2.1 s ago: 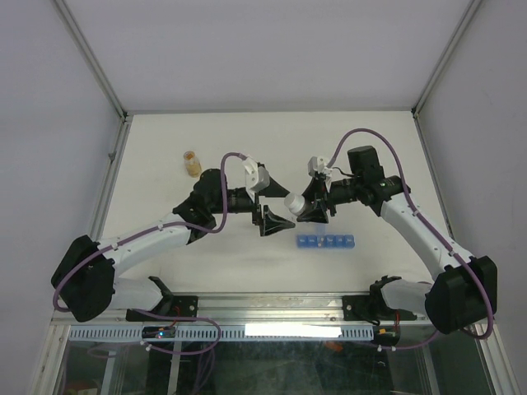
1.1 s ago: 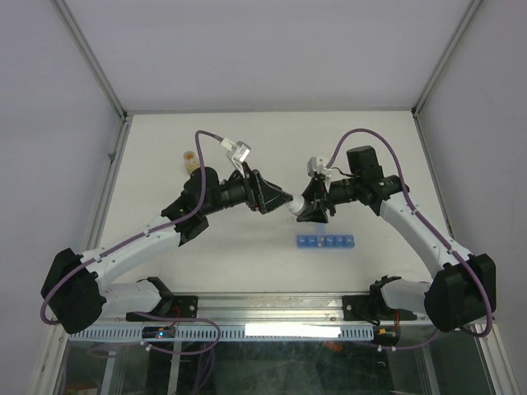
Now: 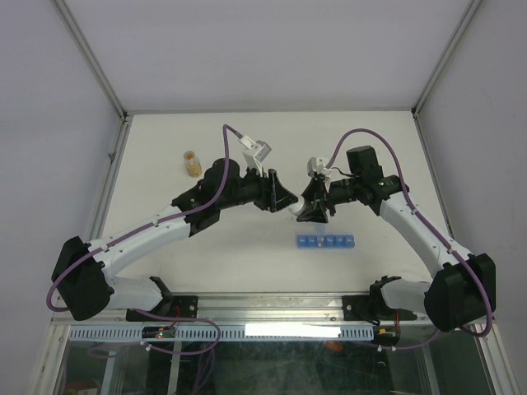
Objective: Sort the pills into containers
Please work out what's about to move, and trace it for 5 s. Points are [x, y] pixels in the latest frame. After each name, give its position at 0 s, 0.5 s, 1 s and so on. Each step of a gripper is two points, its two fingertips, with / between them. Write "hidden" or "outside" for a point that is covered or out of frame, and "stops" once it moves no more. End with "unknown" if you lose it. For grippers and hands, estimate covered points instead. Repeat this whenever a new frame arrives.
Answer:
robot's left gripper: [288, 193]/[297, 198] [290, 196]/[298, 201] [291, 200]/[298, 205] [297, 204]/[300, 214] [299, 196]/[299, 224] [285, 192]/[293, 220] [277, 193]/[291, 206] [284, 196]/[298, 203] [289, 200]/[298, 205] [293, 203]/[299, 209] [296, 203]/[295, 222]

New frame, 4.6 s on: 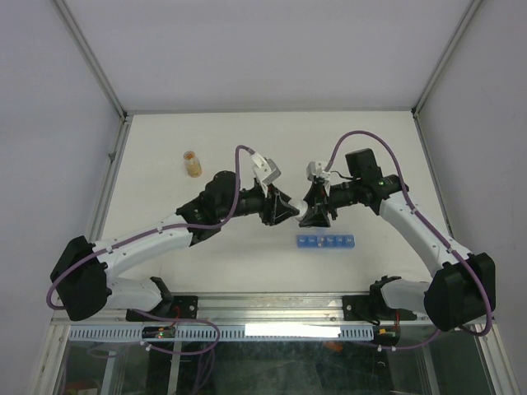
robot's left gripper: [294, 204]/[299, 212] [296, 202]/[295, 227] [282, 191]/[290, 223] [274, 194]/[285, 215] [273, 195]/[290, 209] [270, 193]/[291, 205] [275, 193]/[299, 204] [284, 191]/[306, 199] [286, 194]/[302, 200] [289, 197]/[302, 203] [294, 201]/[303, 207]

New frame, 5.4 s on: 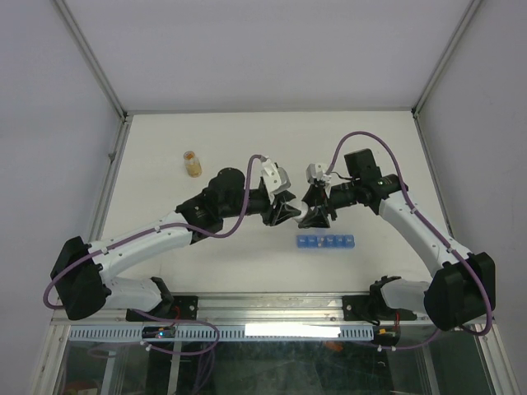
robot's left gripper: [297, 201]/[301, 212] [300, 195]/[304, 222] [291, 187]/[300, 218] [268, 187]/[283, 214] [265, 195]/[279, 212] [264, 191]/[277, 204] [263, 185]/[276, 197] [271, 183]/[285, 197] [269, 182]/[288, 197] [271, 183]/[290, 197] [276, 176]/[297, 188]

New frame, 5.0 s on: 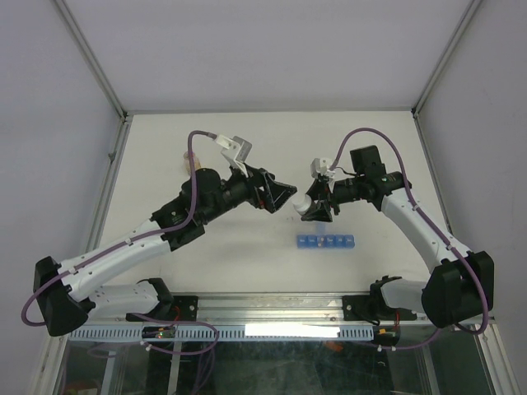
robot's left gripper: [275, 176]/[296, 188] [287, 185]/[305, 193] [290, 190]/[306, 198] [296, 196]/[305, 201] [300, 200]/[305, 207] [300, 194]/[301, 223] [270, 180]/[285, 212] [269, 188]/[285, 212] [270, 192]/[287, 211] [275, 193]/[295, 209] [276, 190]/[298, 205]

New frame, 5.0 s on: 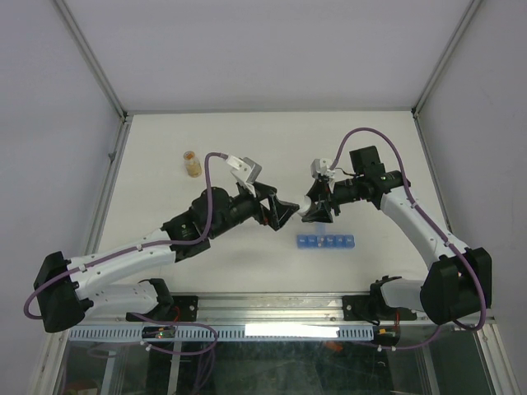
robot's left gripper: [276, 189]/[298, 205] [283, 190]/[304, 203] [290, 189]/[305, 198] [295, 194]/[306, 201] [298, 198]/[302, 204] [299, 199]/[299, 209] [282, 176]/[293, 208] [286, 193]/[305, 207] [293, 191]/[309, 201] [296, 195]/[305, 201] [297, 195]/[305, 202]

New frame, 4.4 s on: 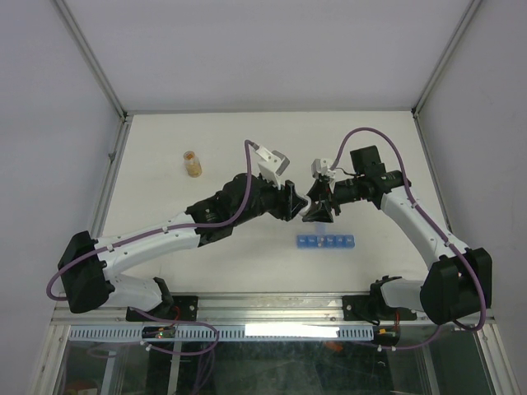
robot's left gripper: [295, 194]/[307, 201] [296, 195]/[305, 201] [303, 199]/[306, 207] [295, 188]/[304, 219] [284, 188]/[298, 203] [295, 194]/[306, 203] [300, 197]/[306, 203] [298, 191]/[304, 215] [282, 181]/[297, 200] [291, 191]/[307, 203] [298, 195]/[309, 203]

